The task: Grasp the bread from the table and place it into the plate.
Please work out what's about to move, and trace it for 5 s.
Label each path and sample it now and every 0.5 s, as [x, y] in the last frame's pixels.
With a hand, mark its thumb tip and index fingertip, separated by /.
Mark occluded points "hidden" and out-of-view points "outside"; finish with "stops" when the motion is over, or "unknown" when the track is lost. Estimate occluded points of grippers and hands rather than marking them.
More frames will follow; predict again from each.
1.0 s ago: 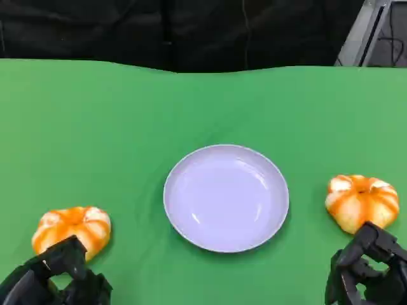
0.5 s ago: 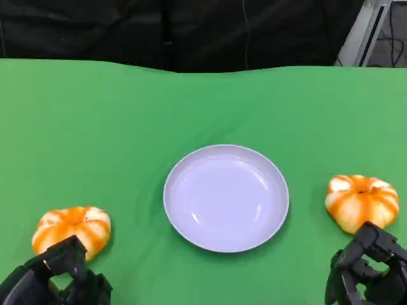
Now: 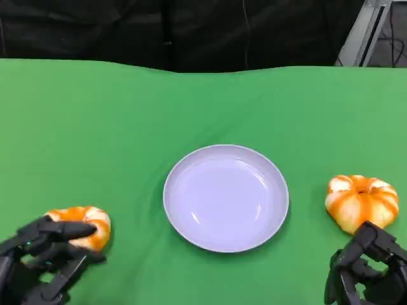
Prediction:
orange-striped bread bun: [72, 234] [73, 234] [73, 234] [73, 234] [76, 226] [86, 206] [132, 192] [201, 182] [225, 186] [217, 204] [214, 212]
left robot hand: [104, 258]/[95, 229] [96, 262]/[92, 222] [88, 266]/[88, 215] [84, 265]/[86, 212] [88, 251]/[88, 206] [99, 227]/[94, 190] [144, 213]/[138, 178] [210, 205]/[208, 170] [232, 206]/[233, 176] [228, 227]/[237, 174] [227, 213]/[235, 158]
right robot hand: [336, 255]/[341, 262] [336, 253]/[340, 261] [336, 252]/[338, 259] [336, 250]/[338, 258] [336, 250]/[338, 258] [336, 250]/[337, 258] [335, 251]/[336, 259] [333, 252]/[334, 260] stops

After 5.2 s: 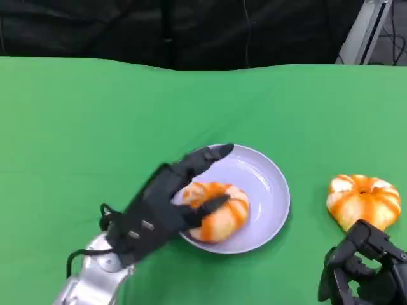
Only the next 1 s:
left robot hand: [228, 198]/[232, 147] [160, 210]/[163, 190] [93, 289]/[81, 273]

